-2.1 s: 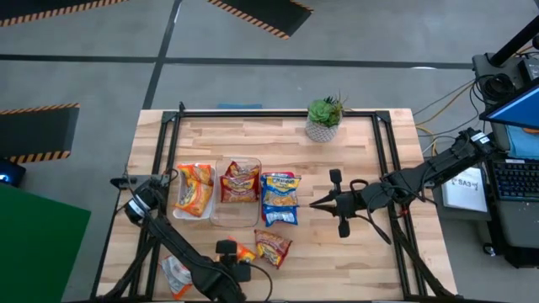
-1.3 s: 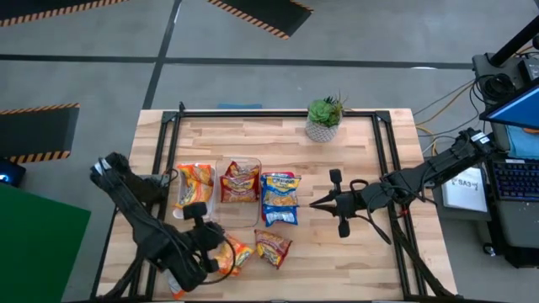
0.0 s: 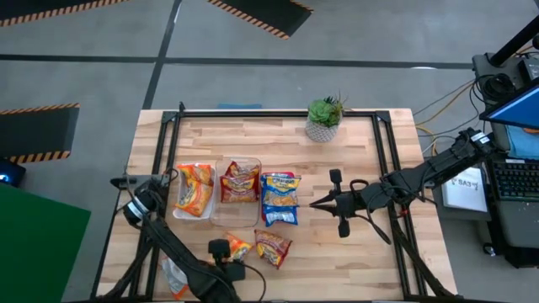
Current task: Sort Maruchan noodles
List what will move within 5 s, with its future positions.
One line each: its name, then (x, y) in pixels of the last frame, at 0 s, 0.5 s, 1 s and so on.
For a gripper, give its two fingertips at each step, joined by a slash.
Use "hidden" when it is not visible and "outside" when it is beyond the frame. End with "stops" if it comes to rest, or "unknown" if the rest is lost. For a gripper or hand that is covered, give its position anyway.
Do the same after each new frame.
orange noodle packet: (232, 251) (231, 253) (223, 232) (226, 241) (229, 250) (232, 257) (232, 257) (228, 254) (219, 233) (205, 209) (196, 198)
robot's left gripper: (228, 256)/(229, 273) (228, 263)/(228, 264) (214, 218)/(214, 218) (220, 232)/(220, 233) (214, 254)/(217, 271) (221, 249)/(229, 269) (220, 248)/(229, 264) (224, 257)/(227, 265) (214, 240)/(214, 241) (205, 203)/(205, 203) (190, 193)/(190, 193)

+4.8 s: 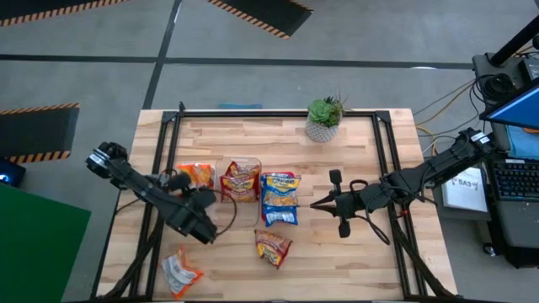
robot's left gripper: (198, 195)/(198, 196) (197, 202)/(198, 203) (198, 203)/(199, 204) (198, 200)/(203, 209) (225, 203)/(230, 217) (232, 240)/(234, 255) (232, 239)/(234, 253) (217, 254)/(219, 268) (225, 247)/(228, 260) (226, 253)/(229, 266) (230, 248)/(233, 261)
robot's right gripper: (310, 206)/(310, 206) (310, 206)/(310, 206) (310, 206)/(310, 206) (310, 206)/(310, 206) (311, 207)/(311, 207) (311, 223)/(311, 223) (292, 240)/(292, 240) (298, 249)/(298, 248) (278, 262)/(281, 249) (265, 262)/(269, 248) (266, 254)/(267, 253)

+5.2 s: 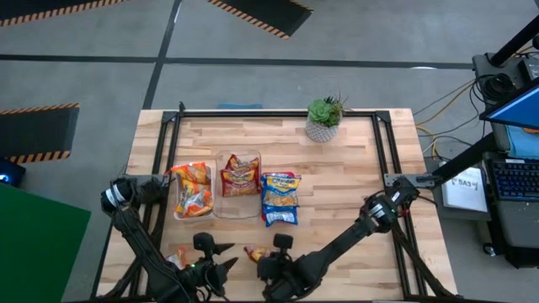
dark red noodle packet: (262, 256) (249, 242) (238, 204) (237, 195) (236, 186) (235, 181) stops
robot's left gripper: (234, 245)/(237, 257) (227, 226)/(231, 236) (219, 208)/(223, 214) (217, 199)/(221, 205) (214, 187)/(218, 192) (215, 184)/(219, 190) (216, 179)/(221, 184) (237, 187)/(237, 188) (239, 190)/(239, 190) (237, 198)/(237, 198) (236, 212)/(236, 212)
robot's right gripper: (266, 257)/(266, 257) (262, 246)/(262, 246) (250, 195)/(250, 195) (241, 168)/(241, 168) (241, 166)/(241, 166) (239, 182)/(239, 177) (247, 188)/(247, 184) (269, 193)/(269, 193) (291, 190)/(291, 190) (293, 191)/(293, 191) (295, 191)/(295, 191)

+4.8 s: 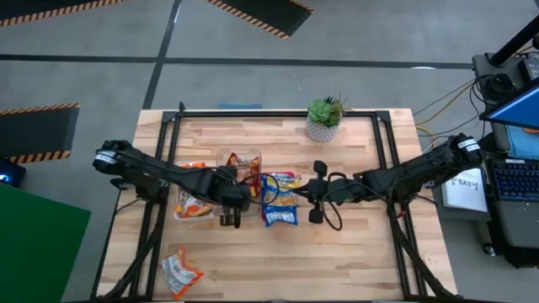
orange and white noodle packet: (180, 274) (180, 274) (180, 274) (180, 274) (180, 274) (180, 274) (180, 274) (180, 274) (181, 273) (200, 261) (217, 228)
robot's left gripper: (238, 198)/(238, 198) (226, 234)/(226, 234) (205, 255)/(211, 264) (198, 271)/(204, 282) (228, 247)/(230, 256) (219, 252)/(220, 258) (195, 269)/(198, 278) (191, 267)/(194, 276) (189, 274)/(190, 278) (215, 267)/(215, 267) (227, 229)/(227, 229)
robot's right gripper: (293, 191)/(293, 191) (300, 190)/(300, 190) (308, 189)/(308, 189) (307, 188)/(307, 188) (305, 187)/(305, 187) (304, 188)/(304, 188) (302, 189)/(302, 189) (302, 189)/(302, 189) (302, 189)/(302, 189) (298, 191)/(298, 191) (279, 206)/(279, 197)

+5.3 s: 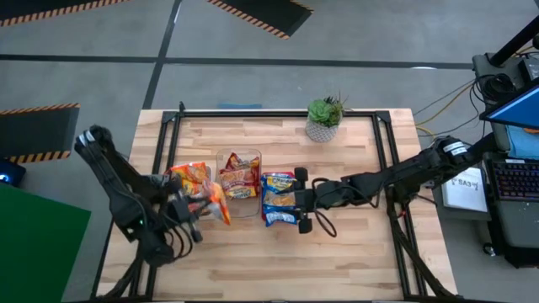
orange and white noodle packet: (208, 201) (203, 199) (198, 197) (196, 196) stops
robot's left gripper: (216, 199)/(216, 199) (203, 181)/(203, 181) (197, 182)/(198, 184) (188, 199)/(192, 205) (199, 189)/(200, 190) (210, 193)/(210, 193) (235, 214)/(235, 214) (221, 170)/(221, 170) (207, 167)/(207, 167) (213, 175)/(213, 175) (213, 175)/(213, 175)
robot's right gripper: (277, 208)/(276, 195) (277, 209)/(276, 195) (278, 209)/(277, 195) (278, 209)/(277, 195) (281, 211)/(280, 197) (294, 208)/(293, 195) (318, 190)/(317, 177) (339, 165)/(340, 153) (343, 164)/(345, 152) (339, 170)/(340, 160) (338, 171)/(339, 162)

